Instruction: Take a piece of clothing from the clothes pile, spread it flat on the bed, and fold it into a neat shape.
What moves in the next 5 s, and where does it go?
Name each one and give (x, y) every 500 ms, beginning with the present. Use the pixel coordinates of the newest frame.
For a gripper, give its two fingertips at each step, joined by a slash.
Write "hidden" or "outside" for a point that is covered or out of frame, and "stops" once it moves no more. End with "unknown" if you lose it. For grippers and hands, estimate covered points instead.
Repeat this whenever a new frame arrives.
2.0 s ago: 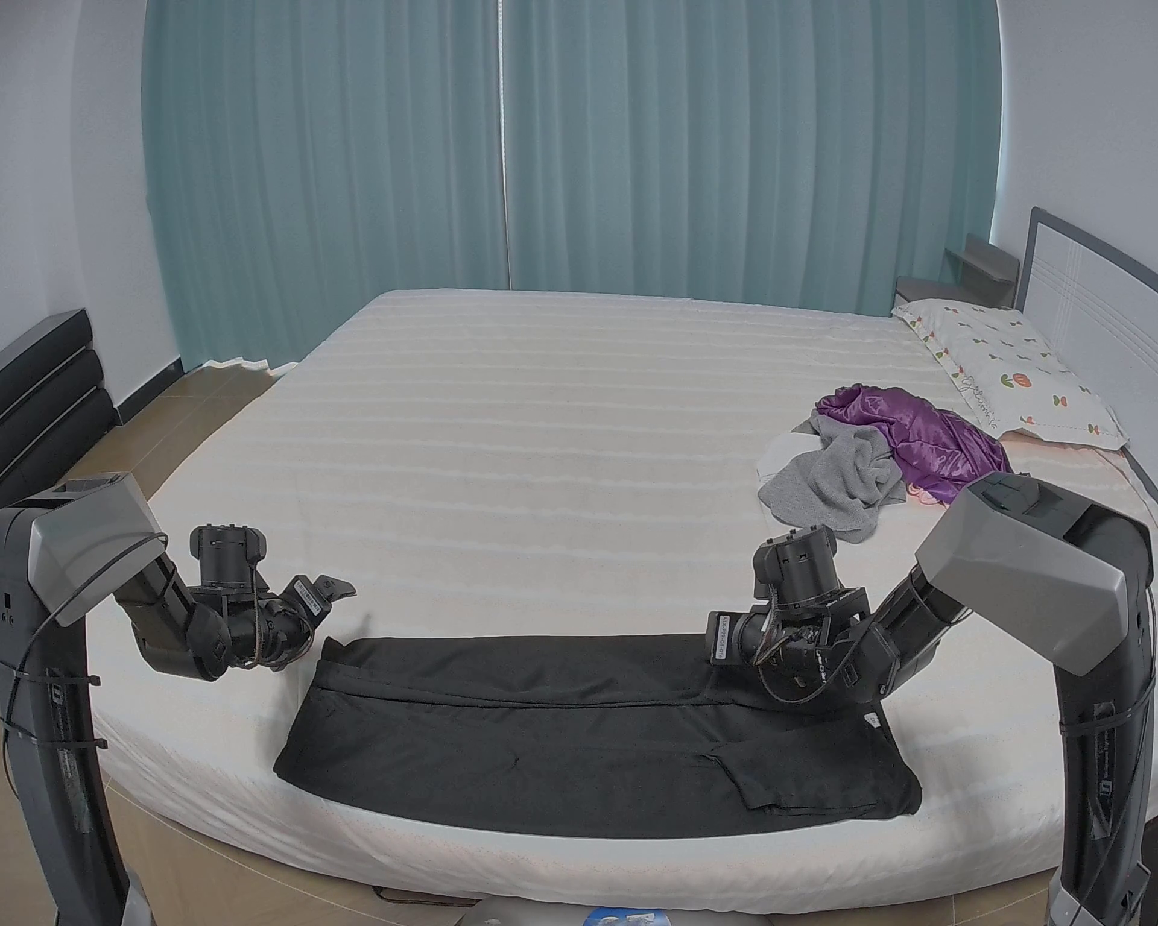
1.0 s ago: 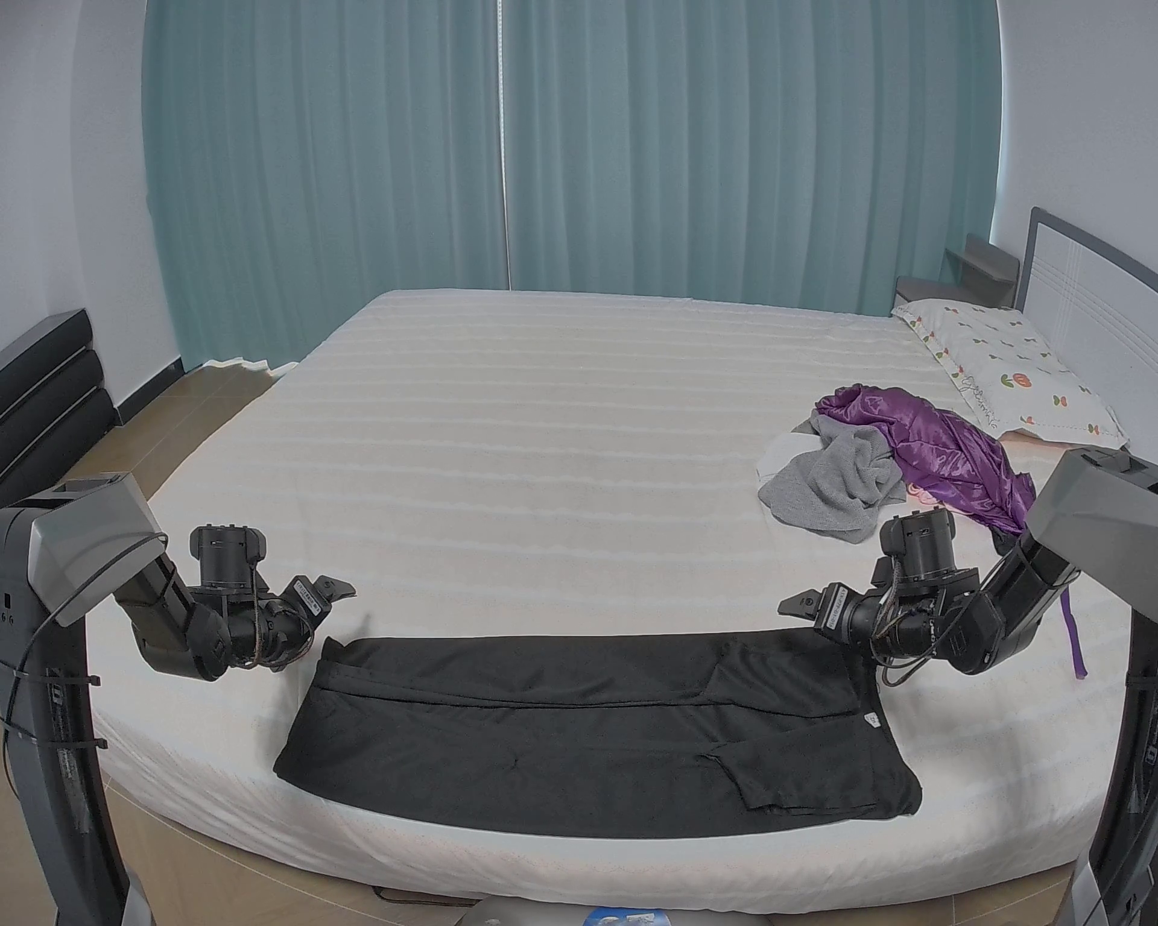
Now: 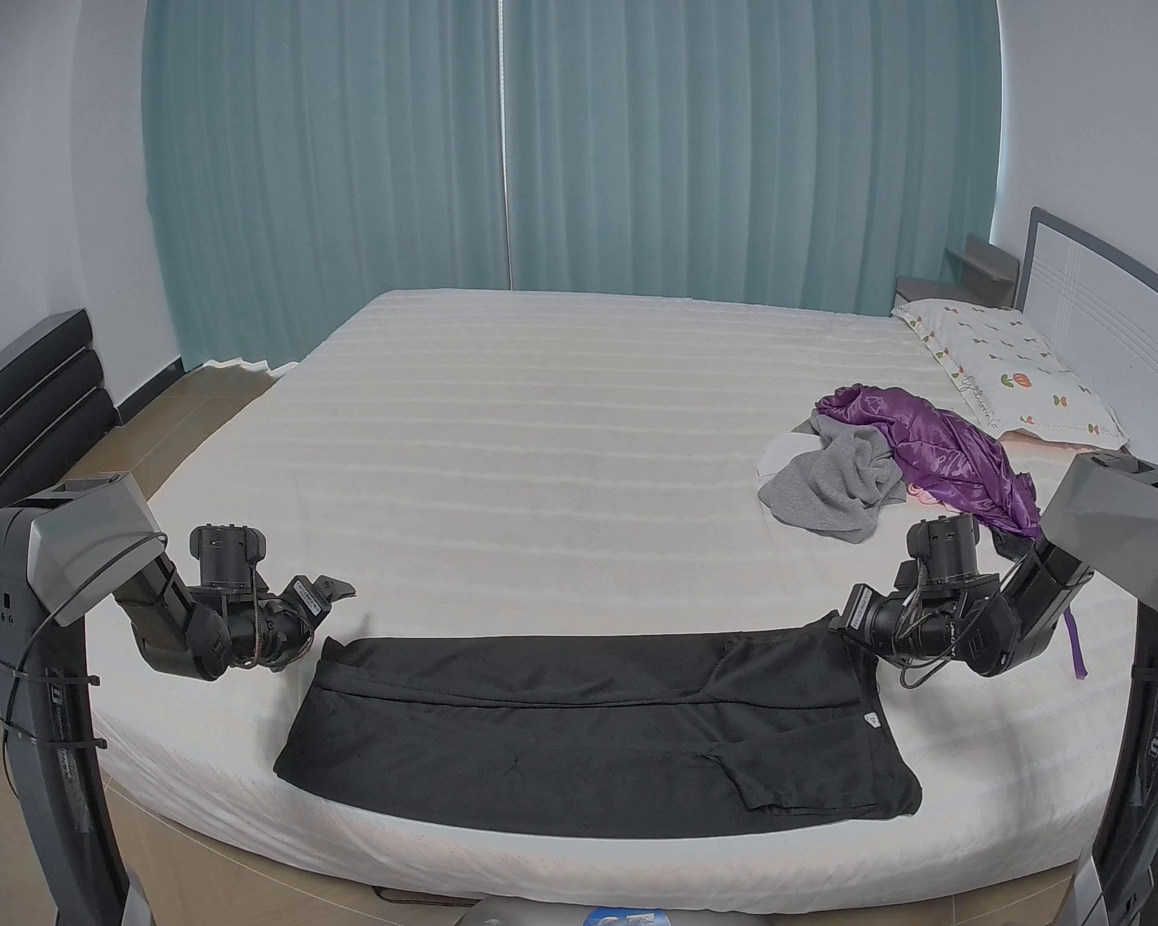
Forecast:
black trousers: (603, 731) (603, 731) (603, 731) (603, 731) (603, 731) (603, 731) (605, 731) (605, 725) (601, 708) (584, 705) (549, 707)
robot's left gripper: (307, 641)/(350, 590) (307, 640)/(349, 589) (302, 640)/(345, 588) (305, 660)/(360, 627) (314, 685)/(376, 669) (336, 692)/(360, 686) (350, 682)/(355, 681) (351, 672)/(356, 671) (354, 655)/(358, 652) (361, 634)/(365, 631) (393, 620)/(398, 617)
robot's right gripper: (835, 626)/(838, 628) (817, 606)/(860, 638) (848, 601)/(889, 654) (872, 619)/(899, 680) (869, 637)/(893, 698) (869, 645)/(893, 706) (879, 642)/(902, 703) stops

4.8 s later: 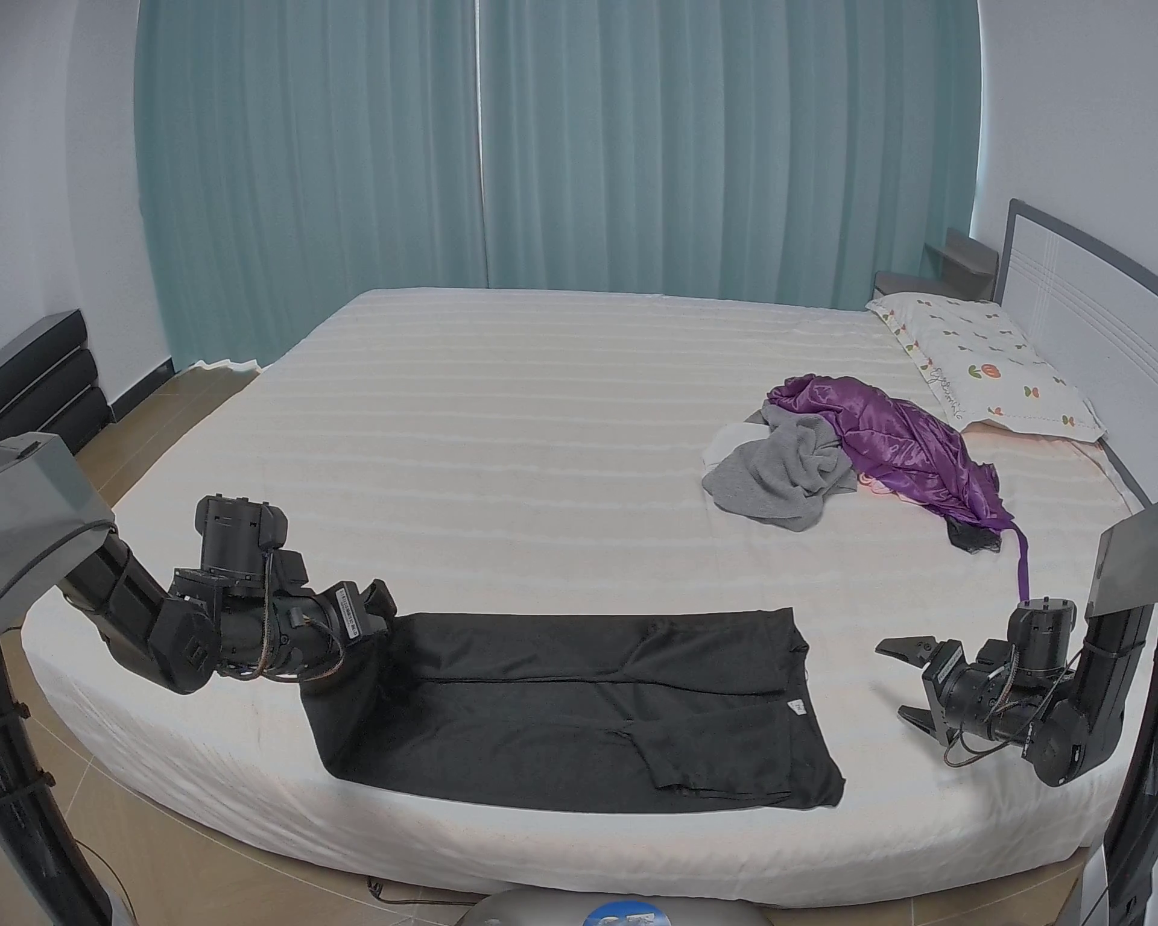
black trousers: (563, 705) (528, 709) (489, 716) (481, 727) (481, 727) (489, 727) (563, 729) (594, 732) (625, 735) (637, 736) (637, 737)
robot's left gripper: (375, 627)/(380, 624) (429, 618)/(434, 615) (524, 635)/(530, 633) (518, 672)/(596, 647) (449, 696)/(527, 659) (372, 706)/(422, 647) (369, 717)/(416, 659) stops
robot's right gripper: (882, 648)/(903, 709) (880, 648)/(902, 709) (879, 649)/(901, 710) (878, 650)/(900, 711) (878, 652)/(900, 713) (866, 663)/(891, 722) (855, 659)/(883, 715) (785, 693)/(843, 729) (690, 722)/(773, 738) (644, 745)/(736, 740) (715, 757)/(806, 744)

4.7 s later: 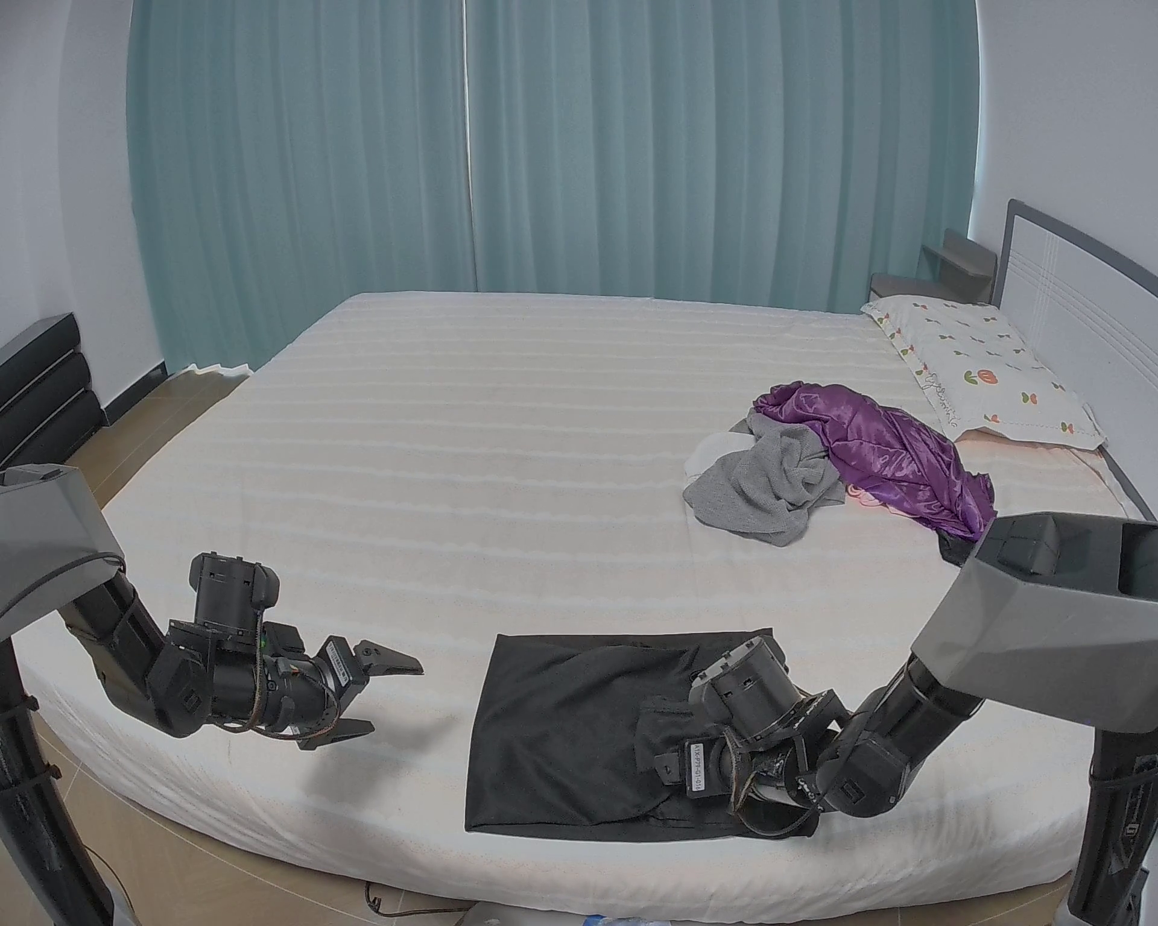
robot's right gripper: (665, 758)/(755, 747) (748, 764)/(839, 751) (737, 738)/(828, 740) (751, 759)/(827, 770) (809, 790)/(813, 791) (766, 763)/(844, 777) (702, 692)/(775, 728) (662, 678)/(733, 717) (701, 636)/(763, 680) (769, 598)/(822, 648) (737, 608)/(795, 652)

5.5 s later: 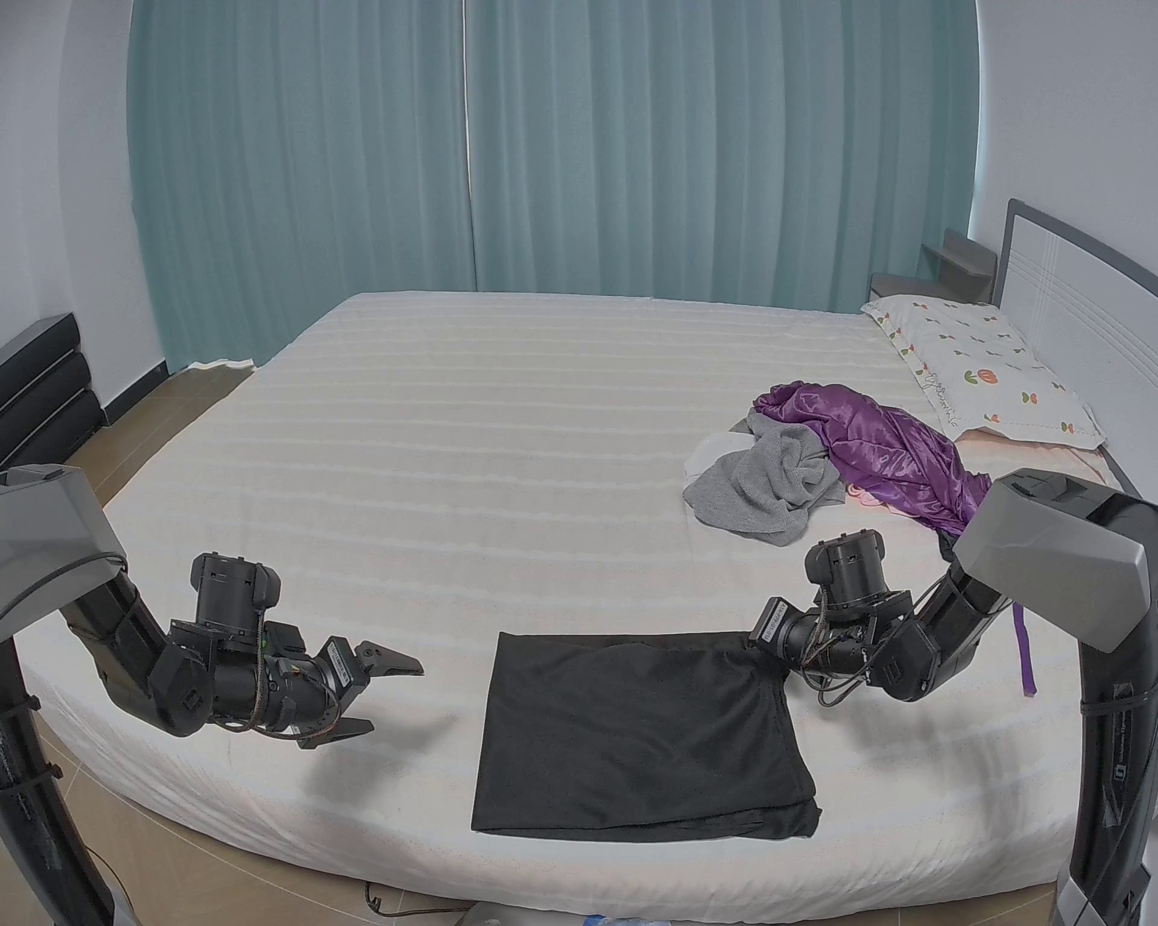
robot's left gripper: (372, 722)/(420, 668) (389, 671)/(443, 617) (467, 624)/(527, 578) (478, 645)/(539, 603) (502, 631)/(505, 629) (487, 623)/(490, 620) (473, 636)/(508, 609) (447, 640)/(499, 584) (433, 630)/(481, 571) stops
robot's right gripper: (758, 639)/(761, 641) (765, 628)/(768, 631) (765, 628)/(768, 630) (770, 625)/(773, 627) (774, 623)/(777, 625) (781, 619)/(784, 622) (757, 601)/(804, 643) (769, 653)/(820, 691) (781, 704)/(828, 727) (765, 744)/(810, 759) (802, 773)/(804, 773)

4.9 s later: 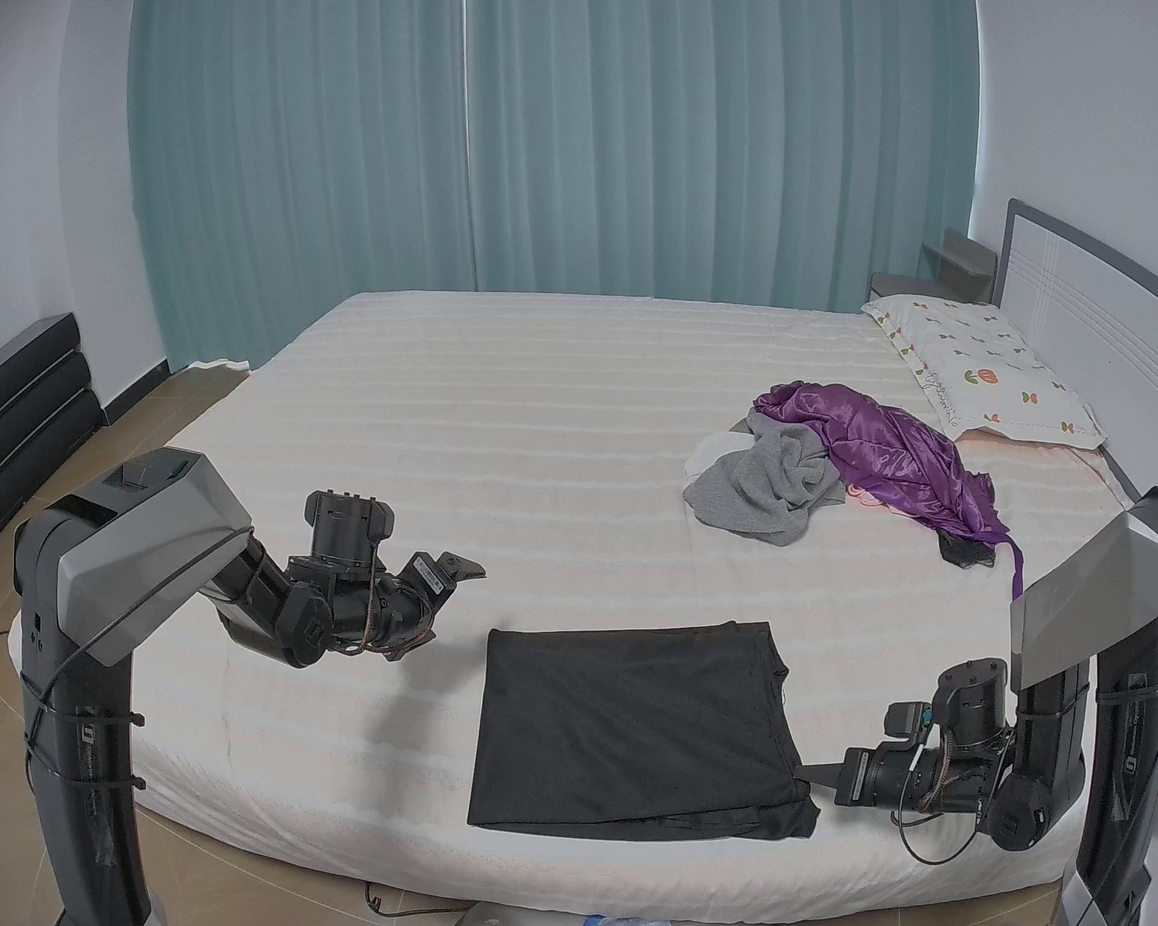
black trousers: (637, 734) (640, 734) (640, 734) (640, 734) (640, 734) (640, 734) (640, 734) (640, 734) (640, 734) (639, 720) (640, 707)
robot's left gripper: (433, 630)/(480, 571) (432, 630)/(480, 571) (432, 630)/(480, 571) (432, 630)/(480, 571) (432, 631)/(480, 572) (432, 631)/(480, 572) (432, 631)/(480, 573) (432, 633)/(481, 574) (431, 669)/(484, 612) (436, 703)/(491, 644) (440, 702)/(496, 643)
robot's right gripper: (799, 771)/(802, 771) (811, 777)/(813, 778) (794, 787)/(827, 788) (782, 687)/(829, 704) (748, 627)/(795, 660) (754, 633)/(762, 638) (773, 623)/(776, 625) (761, 606)/(804, 638) (815, 597)/(847, 652) (851, 627)/(869, 692) (852, 632)/(869, 698)

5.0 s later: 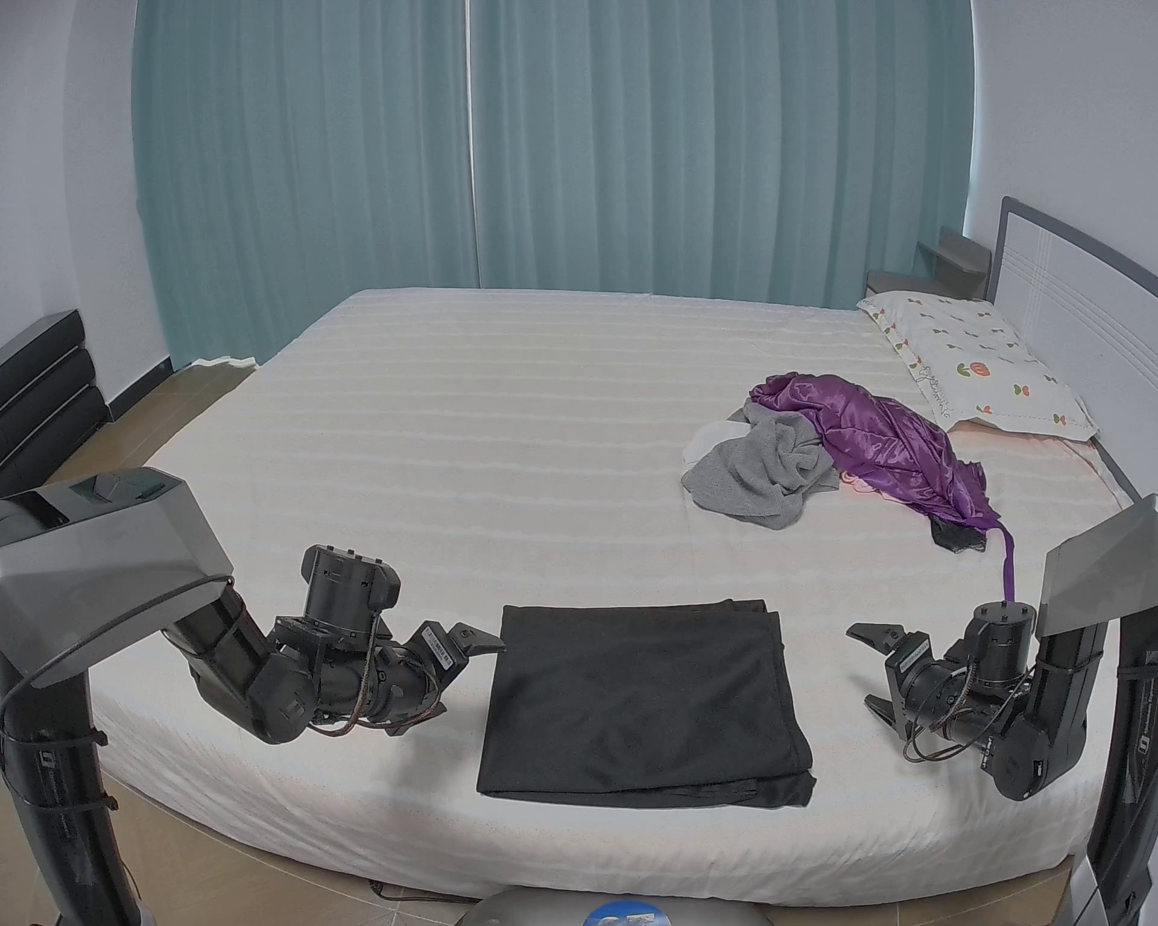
black trousers: (640, 707) (622, 712) (612, 714) (612, 714) (612, 714) (612, 714) (612, 714) (618, 714) (627, 712) stops
robot's left gripper: (440, 702)/(496, 643) (446, 705)/(508, 654) (442, 698)/(510, 660) (443, 707)/(511, 671) (449, 705)/(507, 673) (475, 691)/(479, 689) (475, 690)/(479, 688) (474, 685)/(477, 682) (469, 680)/(473, 678) (464, 675)/(468, 673) (461, 673)/(465, 670)

